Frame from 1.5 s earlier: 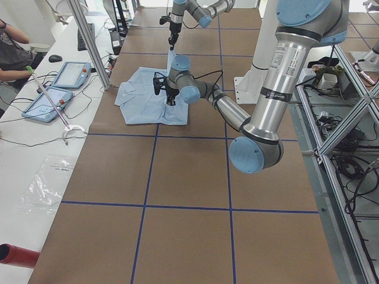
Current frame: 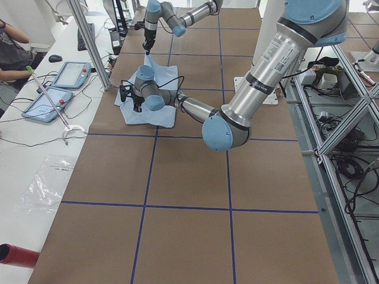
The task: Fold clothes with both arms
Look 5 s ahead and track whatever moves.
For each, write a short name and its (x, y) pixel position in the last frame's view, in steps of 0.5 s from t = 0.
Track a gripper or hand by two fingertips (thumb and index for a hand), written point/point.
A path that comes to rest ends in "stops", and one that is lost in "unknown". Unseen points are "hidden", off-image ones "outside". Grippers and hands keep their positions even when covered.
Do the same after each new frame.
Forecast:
light blue shirt: (149, 96) (149, 96) (149, 96) (149, 96) (149, 96) (149, 96) (149, 96) (153, 94) (166, 86) (179, 78) (187, 75)
person's hand: (4, 24)/(1, 22) (6, 26)/(3, 24) (9, 28)/(5, 26) (11, 30)/(8, 28) (30, 34)/(30, 33) (50, 38)/(53, 38) (48, 42)/(51, 43) (42, 45)/(45, 46) (45, 45)/(48, 46) (48, 45)/(51, 47) (49, 46)/(53, 47)
robot's left gripper: (135, 110)/(135, 110) (135, 110)/(135, 110) (135, 111)/(135, 109) (137, 115)/(135, 102) (137, 112)/(136, 99) (138, 112)/(137, 99) (138, 113)/(137, 100) (139, 114)/(137, 100) (139, 112)/(137, 99) (140, 110)/(139, 97) (143, 109)/(142, 95)
robot's right gripper: (148, 55)/(148, 55) (147, 57)/(147, 57) (146, 58)/(147, 57) (147, 61)/(153, 57) (163, 66)/(168, 61) (170, 69)/(174, 63) (172, 70)/(175, 66) (174, 69)/(174, 69) (182, 63)/(182, 63) (202, 51)/(202, 51) (226, 50)/(226, 50)

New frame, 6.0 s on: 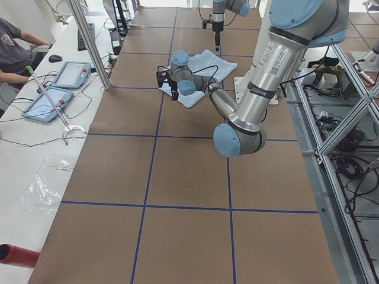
light blue shirt: (195, 76) (195, 76) (195, 76) (195, 76) (195, 76) (194, 76) (194, 76) (191, 77) (181, 80) (174, 83) (172, 84)
robot's left gripper: (175, 100)/(172, 87) (190, 103)/(187, 93) (193, 106)/(189, 97) (192, 108)/(189, 100) (191, 105)/(190, 102) (191, 103)/(190, 102) (186, 102)/(186, 102) (170, 99)/(170, 99) (150, 95)/(150, 95) (135, 94)/(135, 94) (133, 95)/(132, 92)
robot's right gripper: (216, 52)/(216, 47) (210, 51)/(210, 47) (209, 51)/(210, 47) (209, 51)/(210, 47) (208, 51)/(209, 46) (208, 51)/(209, 46) (207, 50)/(208, 46) (206, 50)/(207, 46) stops

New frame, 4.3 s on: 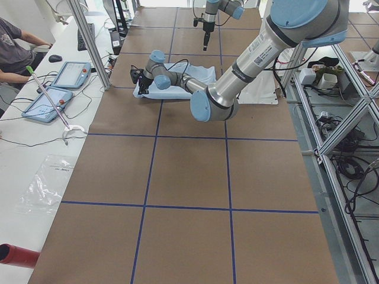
robot's left gripper: (140, 94)/(140, 94) (133, 93)/(133, 93) (134, 98)/(132, 89) (150, 101)/(148, 89) (179, 96)/(175, 84) (202, 97)/(197, 86) (209, 100)/(203, 90) (213, 101)/(207, 92) (213, 102)/(208, 94) (212, 100)/(209, 95) (211, 99)/(210, 97)

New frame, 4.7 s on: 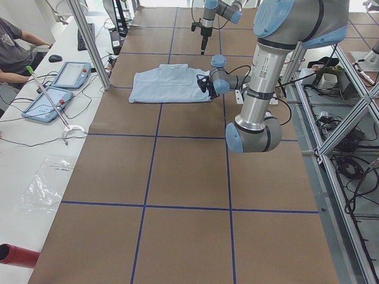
robot's right gripper: (202, 55)/(204, 50) (202, 55)/(204, 50) (201, 60)/(204, 54) (201, 67)/(206, 61) (202, 72)/(207, 66) (204, 75)/(209, 69) (205, 77)/(210, 70) (206, 78)/(211, 71) (206, 78)/(211, 71) stops

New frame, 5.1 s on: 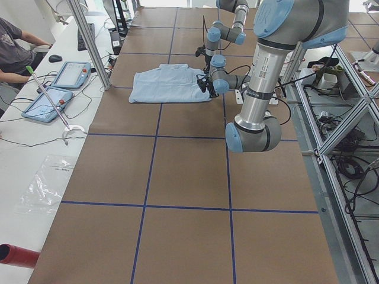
light blue shirt: (171, 85) (172, 85) (172, 85) (173, 85) (182, 85) (188, 86) (186, 86) (183, 86) (181, 86) stops
robot's left gripper: (211, 98)/(210, 97) (210, 97)/(210, 97) (211, 94)/(211, 94) (216, 87)/(216, 87) (227, 85)/(227, 85) (233, 85)/(233, 85) (222, 83)/(222, 83) (195, 82)/(195, 82) (175, 85)/(175, 85) (166, 89)/(166, 89) (166, 90)/(166, 90)
robot's right gripper: (207, 77)/(209, 74) (207, 76)/(207, 76) (206, 73)/(206, 73) (209, 70)/(209, 70) (223, 70)/(223, 70) (230, 68)/(230, 68) (216, 66)/(217, 66) (195, 64)/(195, 64) (174, 65)/(174, 64) (166, 70)/(166, 70) (164, 72)/(164, 72)

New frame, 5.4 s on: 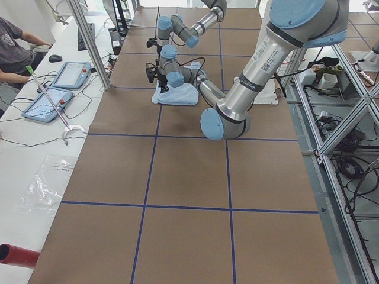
robot's left gripper: (162, 92)/(161, 88) (157, 97)/(154, 86) (162, 106)/(161, 93) (175, 117)/(176, 103) (175, 142)/(180, 128) (165, 188)/(173, 171) (161, 203)/(169, 185) (164, 204)/(171, 185) (171, 204)/(177, 185) (173, 205)/(180, 186) (175, 204)/(182, 184)
robot's right gripper: (160, 72)/(163, 68) (158, 69)/(163, 63) (159, 59)/(162, 53) (169, 41)/(169, 35) (182, 19)/(180, 14) (192, 9)/(190, 4) (193, 8)/(191, 3) (195, 6)/(194, 2) stops

